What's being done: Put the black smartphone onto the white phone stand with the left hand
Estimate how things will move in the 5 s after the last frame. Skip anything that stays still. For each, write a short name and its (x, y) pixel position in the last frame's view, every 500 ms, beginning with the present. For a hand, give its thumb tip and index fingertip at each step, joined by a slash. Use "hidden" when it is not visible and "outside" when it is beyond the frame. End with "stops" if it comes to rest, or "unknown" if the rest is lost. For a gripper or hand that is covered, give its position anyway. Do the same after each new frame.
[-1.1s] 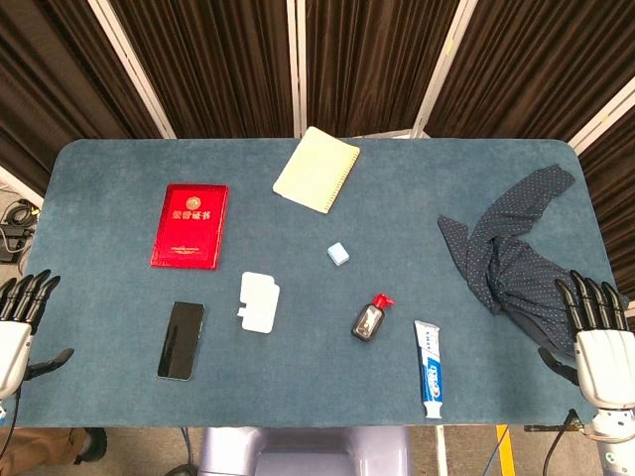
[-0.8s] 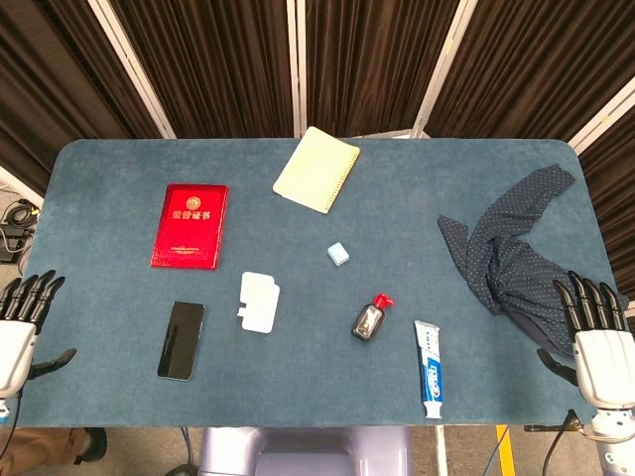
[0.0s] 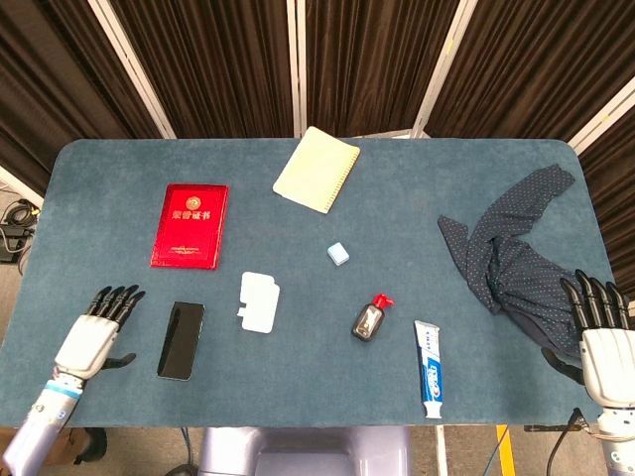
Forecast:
black smartphone: (182, 340) (182, 340) (188, 341) (206, 340) (211, 339) (211, 339) (211, 339) (209, 340) (202, 338) (197, 314) (213, 273)
left hand: (135, 356)/(144, 293) (155, 359)/(167, 298) (170, 360)/(183, 298) (194, 363)/(211, 302) (193, 360)/(218, 304) (185, 363)/(222, 316) (190, 370)/(231, 331) (197, 369)/(233, 336) (196, 365)/(227, 335) (192, 344)/(222, 326) (210, 307)/(240, 309)
right hand: (544, 349)/(563, 280) (546, 348)/(566, 278) (547, 347)/(567, 278) (549, 348)/(570, 277) (549, 348)/(569, 277) (548, 347)/(567, 276) (550, 346)/(569, 275) (552, 345)/(571, 275) (551, 345)/(571, 275) (551, 345)/(572, 275) (555, 345)/(577, 274)

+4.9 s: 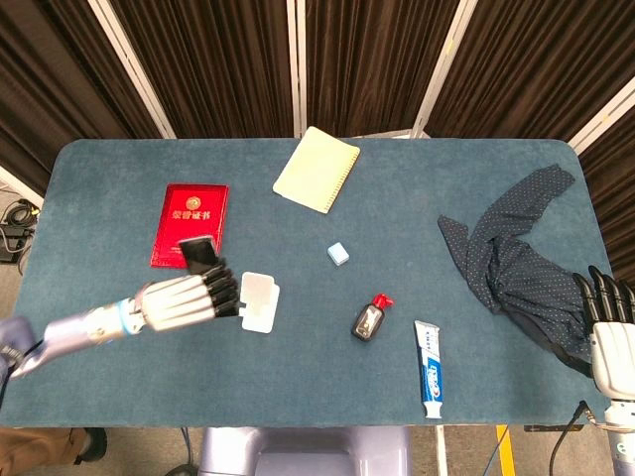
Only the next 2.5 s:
black smartphone: (207, 275) (234, 268) (254, 277) (256, 281) stops
left hand: (206, 309)/(237, 311) (224, 297)/(253, 300) (241, 307)/(274, 310) (243, 310)/(276, 314) (245, 315)/(293, 310) (247, 312)/(292, 299)
right hand: (554, 345)/(575, 275) (561, 343)/(582, 272) (567, 342)/(590, 270) stops

